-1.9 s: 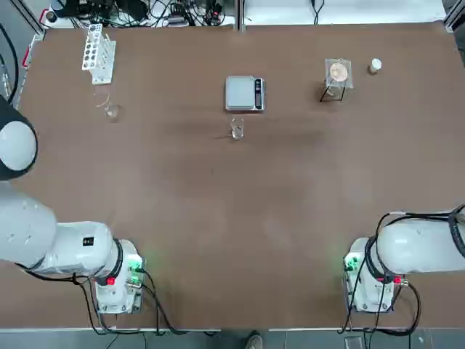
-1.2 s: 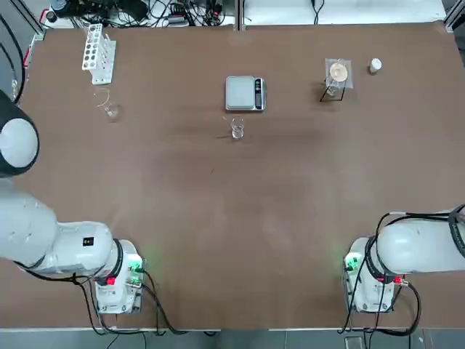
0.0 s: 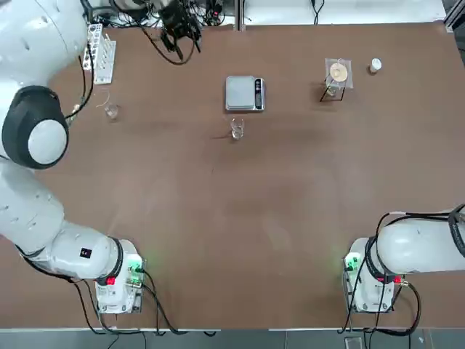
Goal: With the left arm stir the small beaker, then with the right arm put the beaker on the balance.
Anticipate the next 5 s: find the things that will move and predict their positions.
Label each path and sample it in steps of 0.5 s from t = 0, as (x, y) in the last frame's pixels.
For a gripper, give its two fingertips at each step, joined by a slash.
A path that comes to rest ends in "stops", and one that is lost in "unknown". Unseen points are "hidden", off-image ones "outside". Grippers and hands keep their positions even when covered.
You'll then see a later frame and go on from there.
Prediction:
left gripper: (182, 59)/(200, 52) (195, 89)/(209, 80) (200, 100)/(213, 94) (205, 111)/(218, 108) (210, 117)/(222, 115) (215, 119)/(225, 117) (221, 122)/(228, 120) (223, 121)/(229, 119) stops

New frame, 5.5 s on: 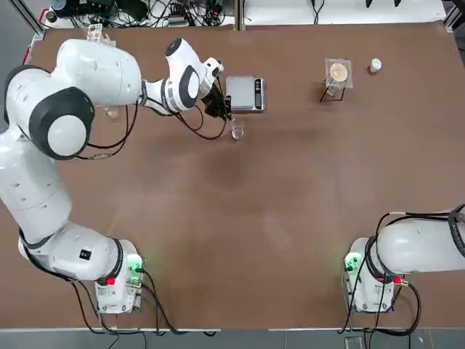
left gripper: (225, 121)/(230, 119) (226, 120)/(230, 119) (227, 120)/(230, 119) (227, 120)/(231, 119) (228, 121)/(231, 119) (229, 121)/(232, 119) (228, 119)/(231, 118) (229, 116)/(231, 115) (228, 115)/(231, 113) stops

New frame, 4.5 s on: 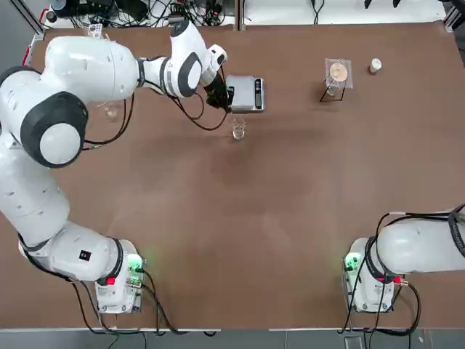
left gripper: (227, 113)/(230, 111) (228, 111)/(231, 110) (231, 115)/(234, 113) (232, 116)/(235, 114) (234, 118)/(236, 117) (235, 119)/(238, 118) stops

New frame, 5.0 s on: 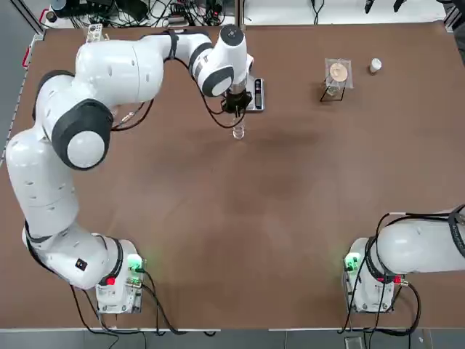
glass stirring rod: (238, 122) (238, 123) (238, 119) (238, 116) (237, 113) (236, 110) (209, 92) (166, 64) (122, 62) (94, 76) (84, 84)
left gripper: (237, 116)/(240, 116) (236, 118)/(239, 117) (237, 114)/(240, 113) (236, 111)/(239, 110) (235, 107)/(238, 106) (234, 104)/(237, 104) (207, 86)/(210, 86) (163, 58)/(167, 57) (119, 57)/(122, 55) (86, 67)/(89, 65) (72, 75)/(75, 73)
right gripper: (367, 12)/(396, 12) (367, 12)/(396, 12) (367, 12)/(396, 12) (367, 12)/(396, 12) (367, 12)/(396, 12) (367, 12)/(396, 12) (366, 13)/(395, 11) (366, 15)/(393, 9) (360, 16)/(383, 8) (351, 14)/(369, 4) (345, 16)/(360, 4)

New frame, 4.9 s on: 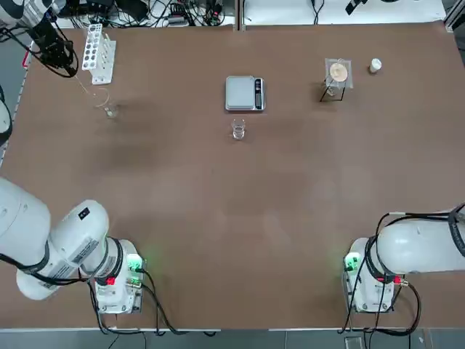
glass stirring rod: (83, 84) (87, 86) (94, 91) (98, 95) (101, 97) stops
left gripper: (71, 74)/(74, 72) (77, 77)/(80, 75) (83, 81)/(86, 79) (87, 86)/(90, 83) (90, 89)/(93, 87) (86, 82)/(92, 79) (77, 69)/(89, 64) (68, 55)/(86, 49) (70, 39)/(90, 33) (75, 25)/(95, 21) outside
right gripper: (348, 14)/(364, 3) (333, 26)/(344, 8) (309, 39)/(316, 18) (284, 59)/(291, 37) (269, 76)/(275, 53) (262, 89)/(268, 67) (259, 104)/(264, 81) (256, 118)/(260, 95) (255, 132)/(258, 109) (253, 144)/(256, 122) (247, 147)/(250, 126)

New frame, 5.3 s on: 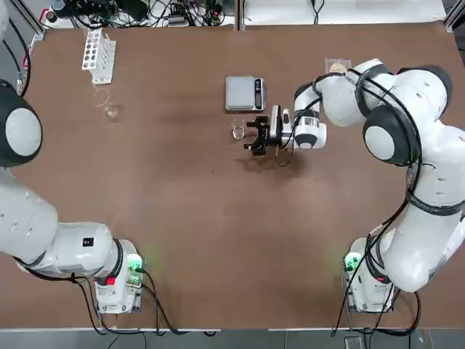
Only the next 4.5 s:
small glass beaker: (238, 129) (238, 129) (238, 129) (238, 129) (238, 129) (238, 129) (238, 129) (237, 121) (239, 104) (241, 90)
right gripper: (244, 146)/(247, 124) (244, 146)/(247, 124) (241, 142)/(244, 121) (238, 141)/(242, 120) (237, 141)/(240, 120) (235, 138)/(238, 121) (234, 136)/(237, 122) (233, 128)/(237, 115) (234, 110)/(238, 97) (237, 96)/(241, 82)

